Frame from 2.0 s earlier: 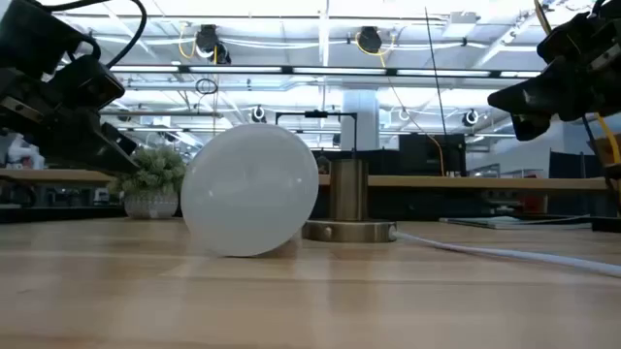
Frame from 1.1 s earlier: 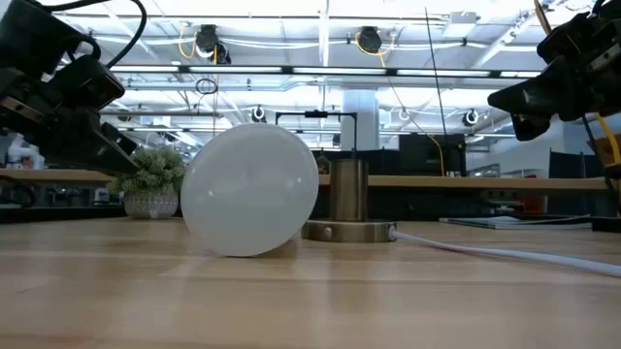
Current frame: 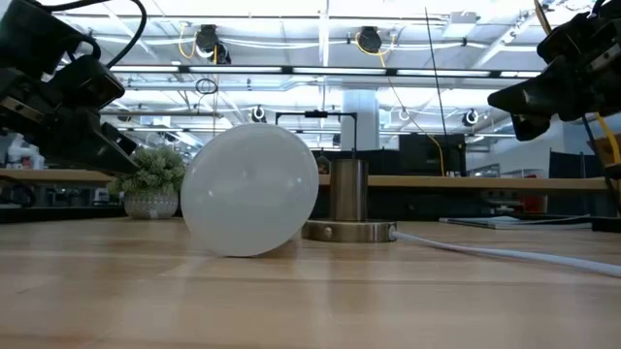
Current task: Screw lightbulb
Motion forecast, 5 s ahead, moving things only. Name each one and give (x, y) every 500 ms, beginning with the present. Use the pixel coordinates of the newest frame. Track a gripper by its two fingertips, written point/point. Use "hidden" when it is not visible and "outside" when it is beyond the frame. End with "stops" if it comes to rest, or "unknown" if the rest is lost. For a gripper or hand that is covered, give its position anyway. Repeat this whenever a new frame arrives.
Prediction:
robot's left gripper: (134, 171)/(134, 171) (134, 171)/(134, 171) (134, 171)/(134, 171) (135, 171)/(134, 171) (147, 168)/(147, 168) (138, 159)/(138, 159) (202, 122)/(202, 122) (227, 125)/(221, 118) (235, 117)/(226, 107) (228, 114)/(216, 102) (246, 90)/(236, 74)

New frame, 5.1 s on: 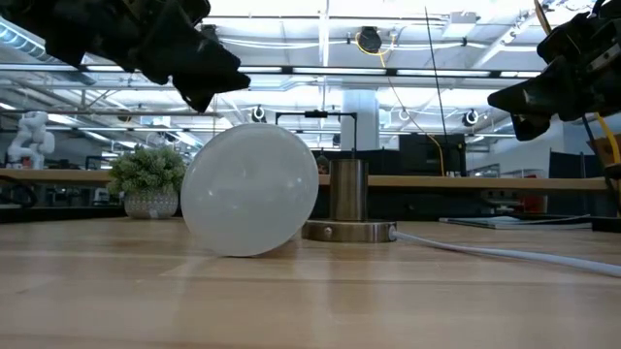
white light bulb: (249, 190) (249, 190) (249, 190) (249, 190) (249, 190) (249, 190) (251, 190) (254, 190) (257, 190) (287, 191) (324, 193)
robot's left gripper: (249, 83)/(240, 67) (254, 98)/(248, 82) (260, 96)/(257, 80) (260, 97)/(258, 81) (259, 103)/(256, 80) (221, 175)/(204, 178) (229, 187)/(188, 187) (210, 205)/(177, 200) (275, 160)/(235, 167) (296, 199)/(245, 213) (311, 190)/(259, 206)

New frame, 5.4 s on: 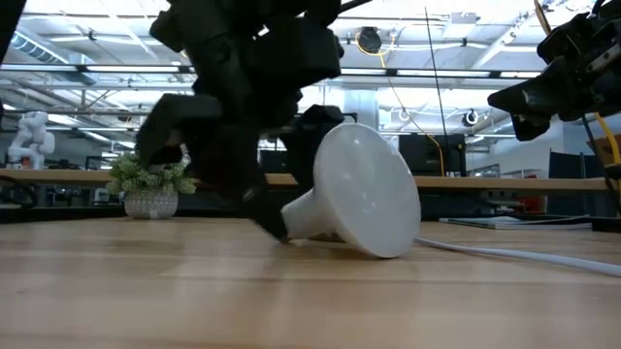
white light bulb: (354, 194) (379, 148) (404, 102) (414, 65) (366, 58) (317, 52) (322, 51) (340, 52) (347, 59) stops
robot's left gripper: (331, 211)/(283, 233) (319, 235)/(297, 245) (321, 215)/(313, 216) (409, 108)/(416, 97) (372, 104)/(379, 94) (308, 91)/(313, 77) (353, 80)/(359, 66) (356, 82)/(362, 69) (356, 95)/(363, 85) (353, 99)/(360, 90) (359, 98)/(365, 88)
robot's right gripper: (489, 103)/(489, 103) (489, 103)/(489, 103) (489, 103)/(489, 103) (489, 103)/(489, 103) (489, 103)/(489, 103) (489, 103)/(489, 103) (489, 104)/(489, 104) (489, 105)/(489, 105) (473, 105)/(472, 106) (436, 133)/(437, 136) (397, 116)/(400, 125)

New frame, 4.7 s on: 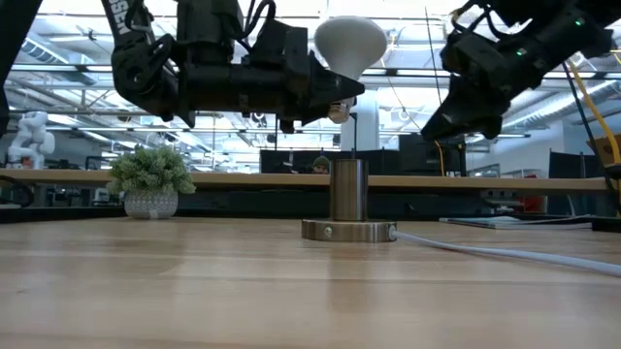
white light bulb: (348, 61) (353, 58) (354, 66) (357, 71) (360, 78) (353, 89) (352, 95) (350, 102) stops
robot's left gripper: (355, 97)/(362, 87) (360, 99)/(366, 89) (359, 107)/(365, 97) (376, 123)/(382, 113) (381, 114)/(388, 106) (362, 145)/(369, 140) (360, 151)/(366, 146) (361, 148)/(367, 143) (357, 155)/(364, 151) stops
robot's right gripper: (423, 134)/(425, 138) (388, 105)/(389, 118) (374, 71)/(374, 87) (379, 70)/(374, 90) (378, 61)/(373, 83) (378, 80)/(375, 102) (379, 94)/(376, 115) stops

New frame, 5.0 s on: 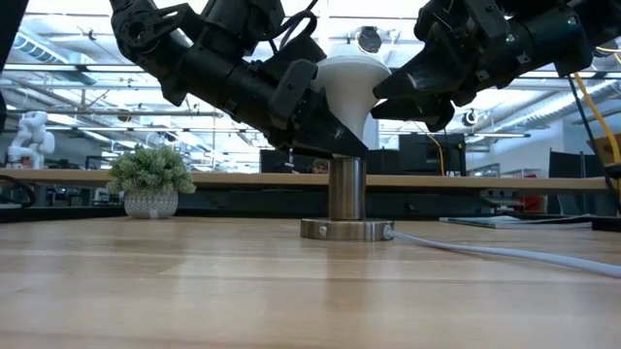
robot's left gripper: (354, 156)/(363, 151) (351, 161)/(359, 157) (351, 159)/(359, 154) (352, 152)/(358, 144) (358, 144)/(363, 129) (359, 143)/(362, 130) (358, 143)/(363, 130) stops
robot's right gripper: (376, 94)/(374, 112) (377, 96)/(374, 113) (377, 95)/(374, 112) (377, 95)/(374, 112) (376, 95)/(374, 113) (384, 112)/(380, 126) (387, 124)/(385, 135) (370, 131)/(370, 132) (378, 123)/(378, 123) (366, 130)/(366, 130) (370, 133)/(370, 133)

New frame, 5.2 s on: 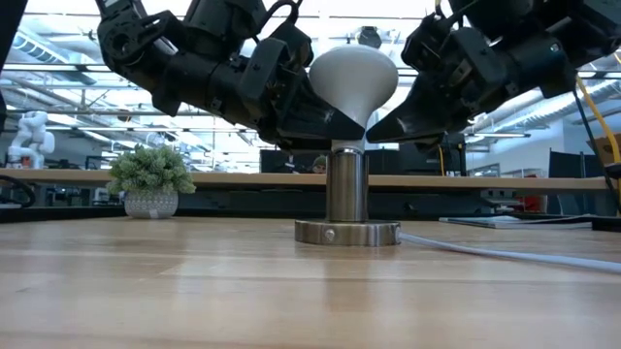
white light bulb: (352, 98) (358, 99) (364, 101) (353, 99) (353, 97) (345, 98) (347, 99) (348, 99) (345, 98) (341, 95) (339, 93)
metal lamp base with socket: (347, 205) (347, 205) (346, 205) (346, 205) (345, 205) (342, 205) (340, 205) (340, 205) (338, 205) (332, 205) (328, 205)
robot's left gripper: (358, 144)/(361, 134) (357, 141)/(360, 138) (357, 141)/(360, 139) (357, 142)/(360, 137) (356, 144)/(362, 134) (357, 143)/(363, 133) (358, 137)/(365, 126) (359, 136)/(365, 127) (361, 131)/(365, 127) (361, 132)/(364, 130) (360, 121)/(364, 117)
robot's right gripper: (368, 137)/(368, 137) (365, 131)/(365, 131) (377, 131)/(376, 131) (368, 129)/(368, 129) (370, 132)/(370, 132) (364, 117)/(364, 117) (364, 118)/(364, 118) (364, 117)/(364, 117) (364, 117)/(364, 117) (359, 119)/(359, 119) (358, 117)/(358, 117)

